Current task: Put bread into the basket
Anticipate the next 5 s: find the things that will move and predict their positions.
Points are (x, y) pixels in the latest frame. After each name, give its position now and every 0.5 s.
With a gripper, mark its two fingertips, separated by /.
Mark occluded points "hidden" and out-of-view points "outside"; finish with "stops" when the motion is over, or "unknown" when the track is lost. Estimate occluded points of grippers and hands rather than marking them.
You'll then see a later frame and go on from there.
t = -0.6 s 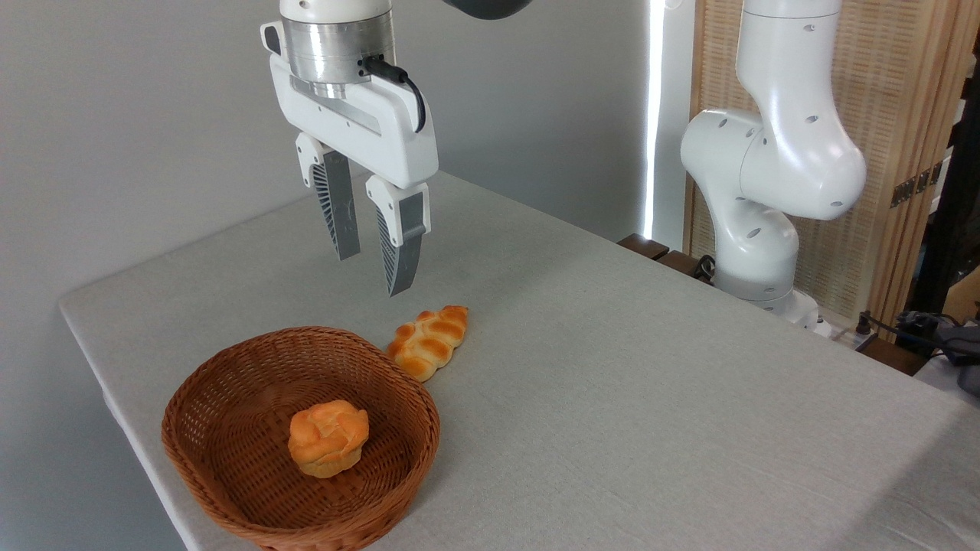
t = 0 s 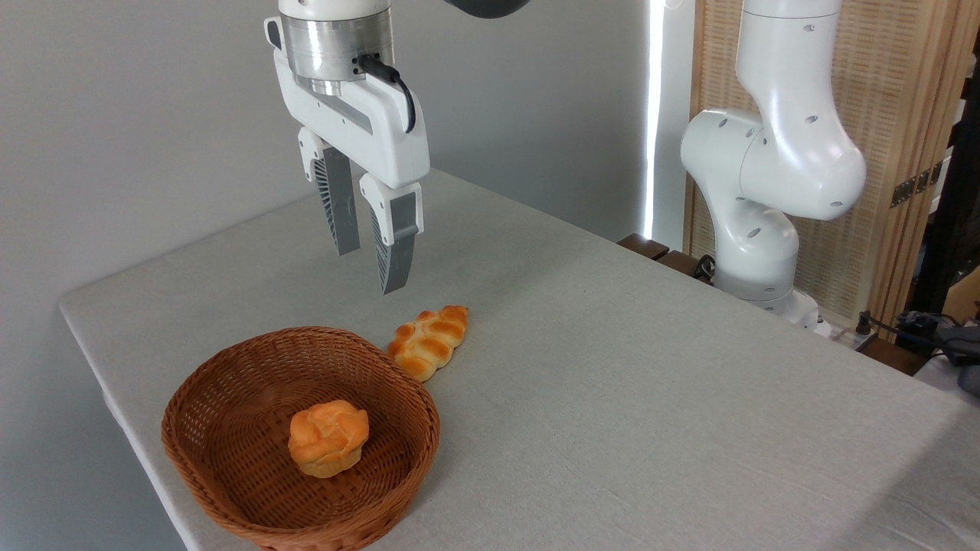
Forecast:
robot gripper: (348, 253)/(392, 292) (355, 251)/(399, 289) (362, 249)/(406, 285) (382, 263)/(429, 295) (400, 298)/(452, 323) (390, 309)/(446, 331) (395, 320)/(448, 341) (399, 337)/(449, 359) (397, 340)/(444, 360) (399, 339)/(441, 359) (407, 330)/(439, 348)

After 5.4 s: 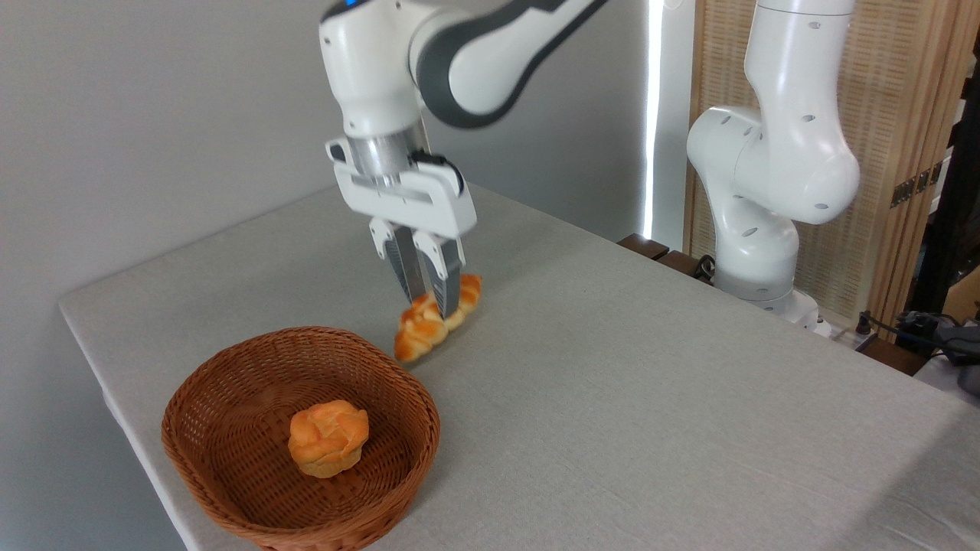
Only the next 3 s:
braided bread loaf: (436, 317) (349, 266) (278, 316) (263, 362) (267, 393) (262, 434) (262, 433)
robot gripper: (416, 302)/(447, 318) (335, 246)/(366, 268) (265, 294)/(298, 319) (246, 337)/(287, 369) (241, 350)/(290, 386) (241, 333)/(295, 370) (280, 298)/(335, 328)

